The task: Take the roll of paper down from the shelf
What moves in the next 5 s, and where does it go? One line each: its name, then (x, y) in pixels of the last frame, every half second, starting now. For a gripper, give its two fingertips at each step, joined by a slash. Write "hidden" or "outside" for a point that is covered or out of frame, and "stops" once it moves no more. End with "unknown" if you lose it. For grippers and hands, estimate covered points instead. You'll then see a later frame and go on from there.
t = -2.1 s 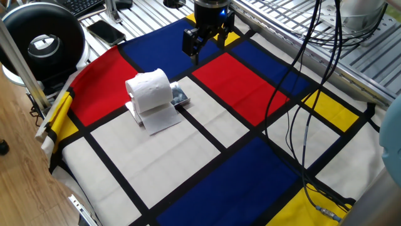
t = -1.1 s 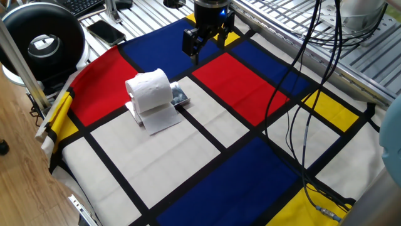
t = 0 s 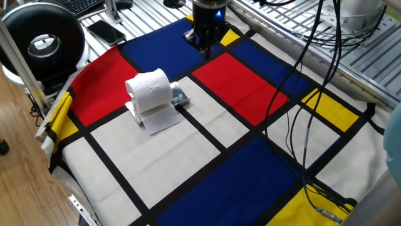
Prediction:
black two-finger gripper: (206, 60)/(209, 58) (206, 61)/(209, 60) (205, 62)/(209, 60) (205, 61)/(208, 59) (205, 61)/(208, 59) (204, 61)/(208, 59) (203, 60)/(206, 58) (203, 60)/(206, 58) (197, 63)/(201, 61) (196, 64)/(199, 62) (201, 63)/(204, 62)

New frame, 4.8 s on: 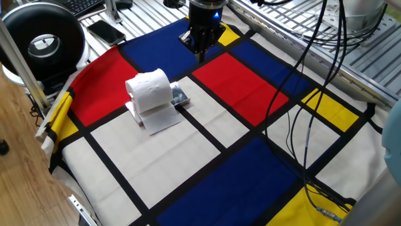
black two-finger gripper: (200, 63)/(203, 62) (202, 63)/(205, 62) (202, 63)/(206, 62) (202, 63)/(206, 62) (180, 62)/(193, 55) (178, 62)/(190, 55) (177, 62)/(189, 55) (177, 62)/(189, 55) (176, 63)/(184, 48) (176, 63)/(181, 47) (173, 63)/(175, 47)

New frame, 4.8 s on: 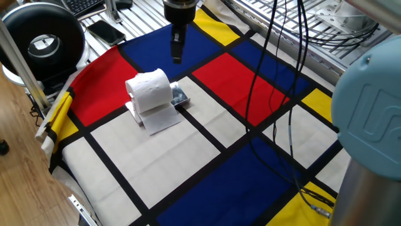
black two-finger gripper: (177, 63)/(179, 47) (168, 63)/(168, 47) (158, 63)/(156, 48) (155, 64)/(153, 48) (153, 65)/(150, 49) (152, 66)/(149, 50) (152, 69)/(148, 53) (152, 76)/(147, 59) (151, 79)/(147, 61) stops

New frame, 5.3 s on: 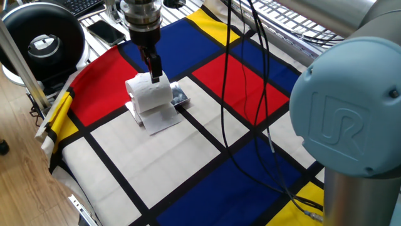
black two-finger gripper: (155, 82)/(148, 65) (154, 85)/(145, 67) (154, 85)/(145, 68) (152, 87)/(145, 69) (150, 89)/(143, 71) (148, 90)/(142, 72) (148, 90)/(142, 72) (148, 90)/(142, 72) (152, 91)/(144, 73) (154, 94)/(145, 75) (152, 95)/(143, 76)

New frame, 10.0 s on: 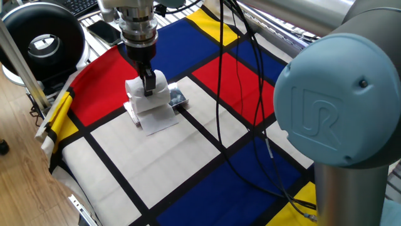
white paper roll: (148, 92) (156, 91) (166, 89) (169, 87) (169, 87) (181, 85) (183, 84) (192, 80) (192, 80) (193, 79) (202, 75)
black two-finger gripper: (148, 95)/(144, 84) (156, 94)/(152, 83) (167, 91)/(163, 80) (171, 89)/(166, 78) (171, 89)/(166, 78) (183, 87)/(178, 76) (185, 86)/(180, 75) (195, 82)/(189, 72) (195, 82)/(189, 72) (197, 81)/(191, 71) (205, 77)/(199, 67)

